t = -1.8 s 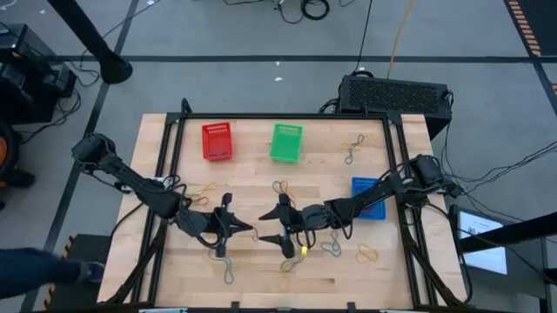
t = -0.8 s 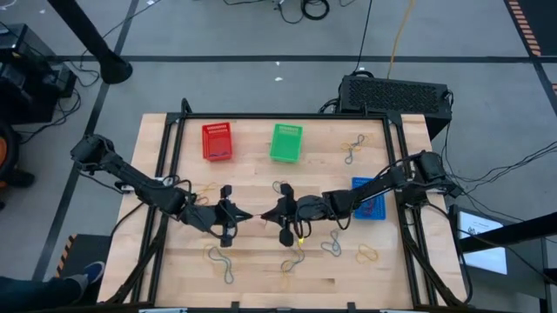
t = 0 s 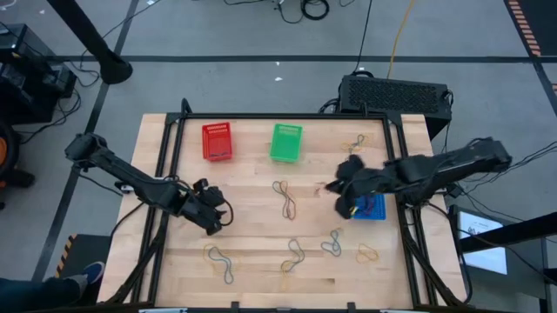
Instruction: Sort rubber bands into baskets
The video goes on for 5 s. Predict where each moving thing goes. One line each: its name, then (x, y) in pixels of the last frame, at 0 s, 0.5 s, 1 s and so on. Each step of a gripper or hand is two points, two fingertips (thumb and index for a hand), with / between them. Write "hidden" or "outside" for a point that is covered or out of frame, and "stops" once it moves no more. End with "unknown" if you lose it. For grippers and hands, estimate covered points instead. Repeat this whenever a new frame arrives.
red rubber band: (319, 190) (362, 196) hidden hidden hidden hidden hidden hidden hidden hidden (367, 205)
hand on the left: outside outside outside outside outside outside (37, 222)/(30, 228) (15, 214)/(9, 218) outside outside outside
robot's left gripper: (223, 201)/(226, 212) (223, 202)/(227, 212) (221, 208)/(224, 219) (201, 204)/(206, 213) (188, 200)/(194, 209) (184, 196)/(190, 205) (186, 201)/(187, 202) (190, 200)/(191, 200) (208, 206)/(208, 207) (228, 219)/(228, 220) (255, 225)/(255, 225)
robot's right gripper: (327, 187)/(327, 187) (367, 180)/(367, 180) (367, 191)/(367, 191) (372, 193)/(375, 190) (372, 196)/(378, 189) (371, 196)/(376, 189) (369, 196)/(375, 189) (366, 197)/(371, 190) (355, 201)/(360, 194) (306, 211)/(307, 203) (270, 225)/(270, 216)

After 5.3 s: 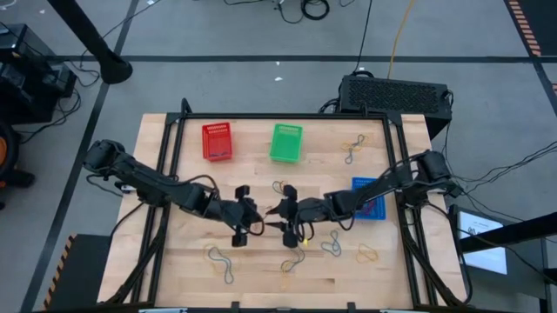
red rubber band: (266, 215) (264, 219) (262, 223) (280, 203) (322, 193) (343, 194) (350, 195) (365, 197) (365, 199) (366, 201) hidden
robot's left gripper: (262, 219)/(262, 220) (263, 221)/(263, 222) (263, 216)/(263, 218) (243, 206)/(243, 221) (228, 187)/(234, 202) (229, 192)/(233, 207) (229, 192)/(233, 207) (229, 191)/(233, 206) (232, 186)/(236, 202) (242, 190)/(249, 205) (246, 194)/(252, 208)
robot's right gripper: (265, 223)/(266, 214) (263, 220)/(264, 211) (262, 214)/(262, 214) (276, 202)/(276, 202) (328, 183)/(328, 183) (345, 185)/(345, 185) (359, 189)/(359, 189) (380, 204)/(380, 204) (374, 200)/(374, 200) (370, 199)/(375, 194) (345, 200)/(349, 194)

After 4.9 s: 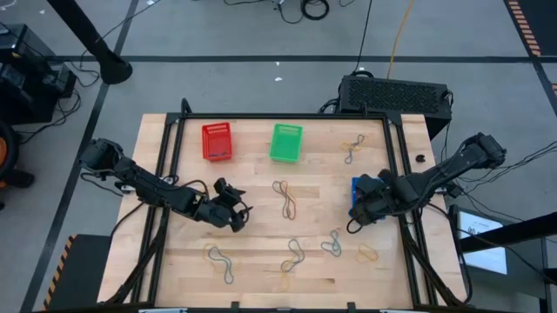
red rubber band: (288, 201) (288, 201) (288, 201) (288, 201) (288, 201) (285, 191) (304, 200) (331, 197) (357, 199) (366, 202) (363, 203)
robot's right gripper: (357, 198)/(362, 192) (308, 213)/(310, 205) (287, 189)/(291, 184) (284, 185)/(289, 181) (284, 184)/(285, 183) (288, 177)/(288, 177) (302, 184)/(302, 184) (337, 189)/(337, 189) (362, 184)/(362, 184) (380, 184)/(380, 184) (369, 192)/(369, 192)

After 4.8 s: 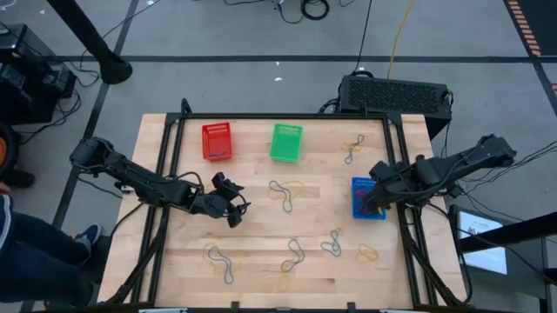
hand on the left: (10, 189)/(6, 193) (12, 197)/(11, 203) (9, 210)/(11, 216) (16, 227)/(14, 236) (4, 235)/(3, 240) (11, 199)/(11, 204) outside outside (70, 122)/(73, 128) (86, 99)/(90, 105) outside
hand on the right: outside outside outside outside outside outside outside outside (21, 94)/(51, 104) (58, 70)/(81, 86) outside
robot's left gripper: (244, 189)/(251, 204) (245, 188)/(251, 204) (245, 188)/(251, 204) (245, 189)/(251, 204) (245, 189)/(251, 205) (245, 189)/(250, 205) (250, 189)/(254, 205) (266, 175)/(269, 191) (280, 171)/(281, 187) (279, 175)/(279, 190) (276, 172)/(277, 184)
robot's right gripper: (372, 189)/(372, 189) (368, 194)/(368, 194) (370, 201)/(371, 200) (370, 203)/(373, 199) (369, 206)/(374, 201) (358, 206)/(362, 200) (317, 198)/(319, 191) (308, 204)/(309, 196) (306, 204)/(307, 197) (306, 198)/(307, 190) (308, 198)/(309, 191)

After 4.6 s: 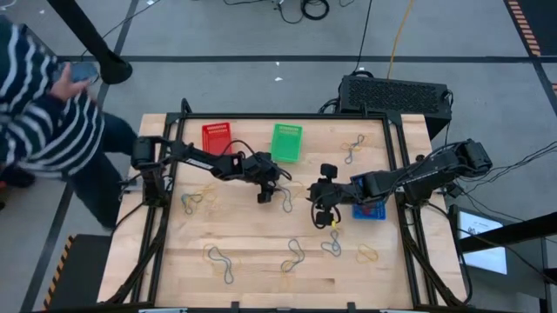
grey rubber band: (281, 196) (281, 196) (281, 196) (281, 196) (281, 196) (281, 196) (281, 195) (279, 191) (270, 188) (256, 186) (246, 183)
yellow rubber band: (286, 190) (286, 190) (286, 190) (286, 190) (286, 190) (286, 190) (287, 190) (288, 190) (286, 190) (283, 190) (267, 188)
hand on the left: (91, 94)/(94, 99) outside outside outside outside outside outside outside outside outside (125, 92)/(121, 99)
hand on the right: (68, 63)/(89, 82) outside outside outside (144, 68)/(151, 73) (141, 66)/(149, 70) (139, 66)/(149, 70) (139, 66)/(149, 71) (138, 64)/(148, 70) (129, 52)/(142, 58) (121, 43)/(136, 48)
robot's left gripper: (280, 174)/(280, 189) (275, 174)/(276, 185) (274, 175)/(274, 186) (275, 173)/(276, 183) (274, 174)/(275, 183) (272, 178)/(273, 184) (274, 180)/(275, 180) (278, 177)/(278, 177) (265, 177)/(265, 177) (241, 179)/(241, 179) (236, 167)/(236, 167)

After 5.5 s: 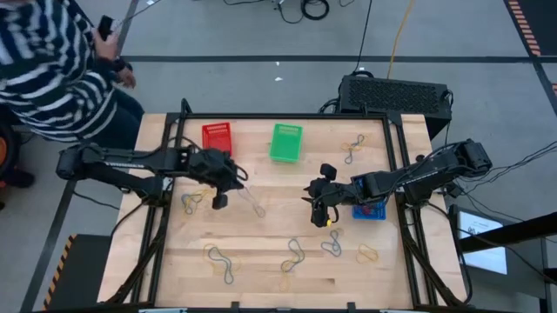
grey rubber band: (251, 201) (237, 195) hidden hidden (215, 143) stops
hand on the left: (133, 78)/(131, 88) (113, 84)/(113, 94) (51, 103)/(49, 112) outside outside outside outside outside outside outside outside
hand on the right: (95, 30)/(116, 34) (36, 57)/(63, 65) outside (17, 179)/(15, 187) (37, 222)/(43, 234) (102, 241)/(105, 251) (82, 254)/(85, 262) (64, 252)/(72, 258) (66, 250)/(75, 257) stops
robot's left gripper: (243, 187)/(243, 187) (235, 185)/(235, 185) (221, 141)/(221, 141) (205, 125)/(205, 125) (202, 124)/(202, 125) (210, 133)/(210, 133) (208, 130)/(208, 130) (208, 130)/(214, 136) (207, 171)/(212, 177) (186, 186)/(192, 193) (183, 191)/(187, 198)

